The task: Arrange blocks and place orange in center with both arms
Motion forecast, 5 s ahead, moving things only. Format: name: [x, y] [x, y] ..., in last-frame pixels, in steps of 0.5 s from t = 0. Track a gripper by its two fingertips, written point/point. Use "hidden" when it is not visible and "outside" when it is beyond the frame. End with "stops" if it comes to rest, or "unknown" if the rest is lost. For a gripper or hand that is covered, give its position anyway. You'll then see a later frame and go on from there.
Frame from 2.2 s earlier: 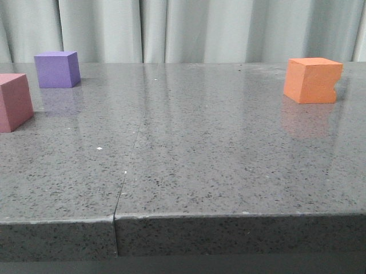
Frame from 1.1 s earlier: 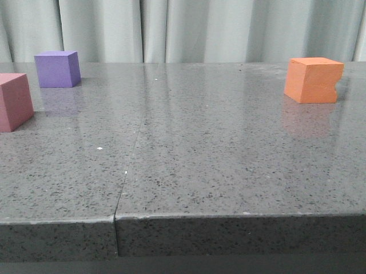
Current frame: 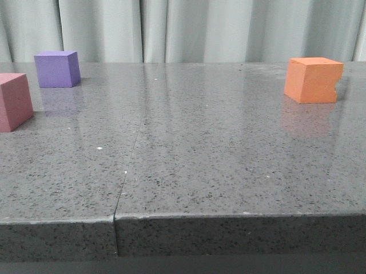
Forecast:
orange block: [313, 80] [313, 80] [313, 80] [313, 80] [313, 80] [313, 80] [310, 73] [272, 58] [211, 62] [191, 83] [186, 87]
right gripper: outside outside outside [292, 35]/[346, 45] [284, 77]/[338, 84] [289, 81]/[336, 86] [289, 76]/[330, 80] [249, 60]/[290, 66] [187, 64]/[230, 72] [166, 83]/[211, 94] [156, 75]/[213, 89]

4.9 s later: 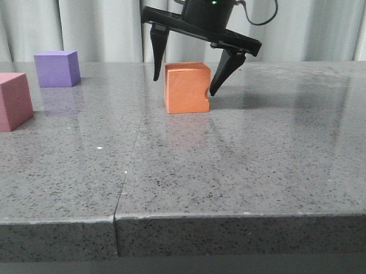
right gripper: [155, 81]/[212, 95] [161, 54]/[217, 66] [166, 27]/[222, 36] [172, 0]/[226, 7] outside outside outside outside outside outside outside

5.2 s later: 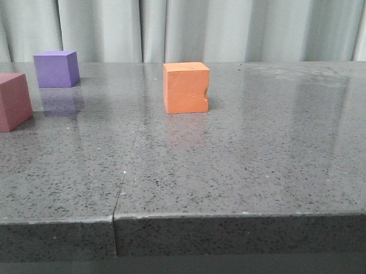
orange block: [186, 87] [186, 87] [186, 87] [186, 87] [186, 83] [186, 77] [186, 70] [122, 48] [58, 41] [34, 61] [34, 75]
left gripper: outside [151, 15]/[153, 6] [179, 42]/[181, 32] [199, 74]/[200, 63] [199, 79]/[199, 68] [198, 73]/[196, 62] [196, 67]/[194, 57] [137, 45]/[112, 34] [77, 39]/[35, 27] [55, 60]/[10, 50] [56, 72]/[9, 64]

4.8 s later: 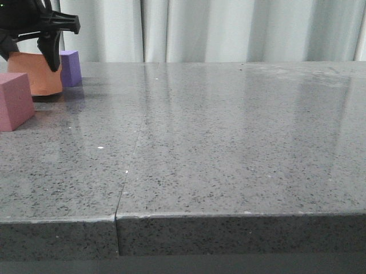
left gripper: [55, 71]/[11, 62] [58, 74]/[7, 66] [61, 55]/[8, 52] [57, 28]/[5, 30] outside outside outside outside outside outside outside

